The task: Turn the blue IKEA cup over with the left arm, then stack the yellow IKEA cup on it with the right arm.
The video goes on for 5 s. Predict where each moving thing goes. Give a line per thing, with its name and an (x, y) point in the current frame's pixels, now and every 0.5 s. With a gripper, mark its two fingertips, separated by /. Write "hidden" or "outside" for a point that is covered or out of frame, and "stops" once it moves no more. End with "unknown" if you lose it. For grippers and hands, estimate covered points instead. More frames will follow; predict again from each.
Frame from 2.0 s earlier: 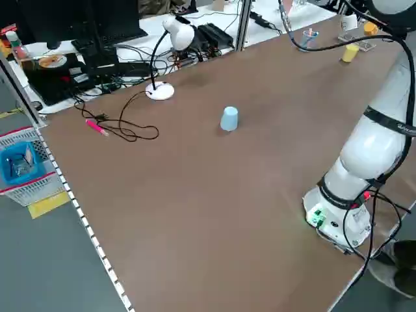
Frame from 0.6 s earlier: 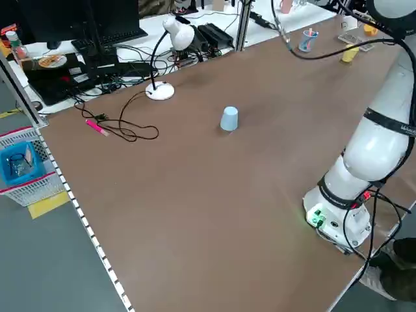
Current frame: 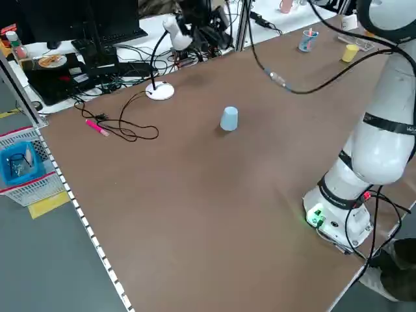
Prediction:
black two-finger gripper: (229, 45)/(207, 43) (228, 70)/(209, 63) (227, 95)/(211, 82) (226, 120)/(213, 102) (228, 122)/(216, 104) (232, 123)/(220, 106) (235, 123)/(224, 108) (237, 123)/(226, 110) stops

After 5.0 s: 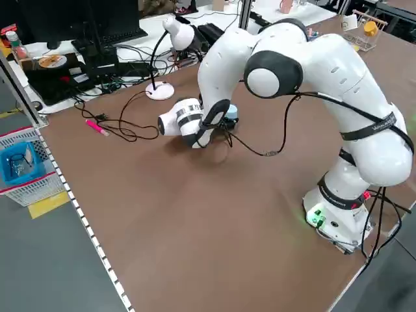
light blue plastic cup: (230, 116) (233, 94) (236, 71) (240, 55) (244, 40) (264, 31) (286, 40) (304, 52) (315, 64) (312, 73) (312, 78)
black two-finger gripper: (238, 121)/(227, 111) (239, 99)/(230, 88) (240, 77)/(232, 66) (246, 61)/(235, 48) (252, 46)/(239, 31) (271, 40)/(257, 22) (291, 49)/(283, 30) (306, 61)/(302, 42) (315, 73)/(314, 56) (312, 81)/(313, 64) (311, 85)/(313, 69)

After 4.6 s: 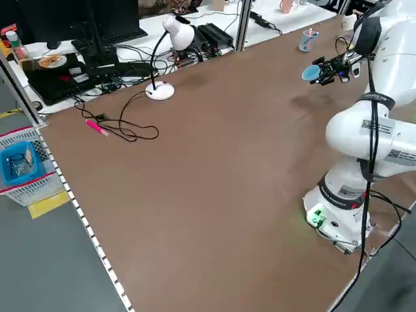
light blue plastic cup: (311, 75) (312, 78) (312, 82) (313, 85) stops
black two-finger gripper: (311, 83)/(313, 66) (311, 86)/(313, 70) (311, 89)/(314, 74) (311, 92)/(315, 76) (311, 92)/(316, 75) (312, 91)/(317, 72) (316, 79)/(317, 61) (320, 67)/(317, 49) outside outside outside

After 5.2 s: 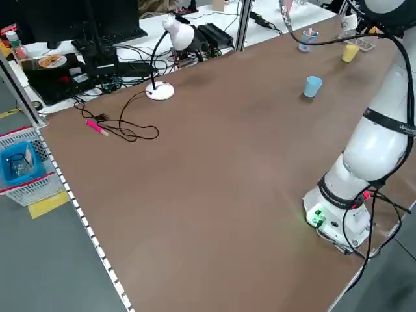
yellow plastic cup: (350, 53) (350, 53) (350, 53) (350, 53) (350, 53) (349, 53) (349, 52) (345, 50) (340, 47) (334, 42) (328, 37)
black two-finger gripper: outside outside outside (353, 48)/(358, 44) (351, 48)/(357, 46) (351, 49)/(356, 47) (352, 48)/(355, 47) (348, 45)/(351, 45) (344, 42)/(347, 41) (339, 36)/(341, 36) (333, 30)/(336, 30)

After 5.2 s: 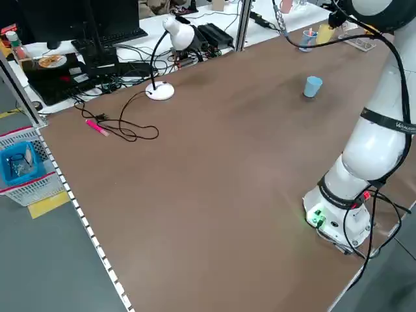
yellow plastic cup: (325, 34) (323, 44) (322, 53) (320, 62) (321, 66) (322, 69) (322, 72) (321, 72) (320, 73) (318, 74) (317, 77)
black two-finger gripper: (331, 28)/(333, 27) (329, 38)/(332, 37) (327, 47)/(330, 47) (325, 57)/(328, 57) (326, 61)/(329, 60) (328, 64)/(330, 64) (326, 68)/(329, 67) (326, 68)/(328, 67) (325, 69)/(327, 68) (322, 71)/(325, 70) (320, 63)/(325, 63)

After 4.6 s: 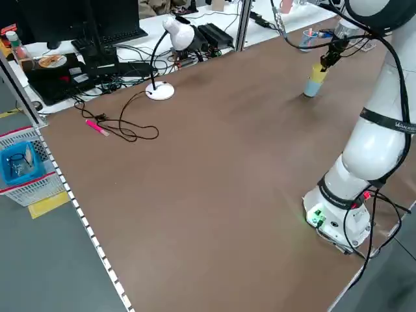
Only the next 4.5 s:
yellow plastic cup: (318, 75) (316, 78) (315, 81) stops
black two-finger gripper: (322, 72)/(324, 70) (320, 61)/(326, 61) (318, 51)/(327, 52) (317, 43)/(328, 45) outside outside outside outside outside outside

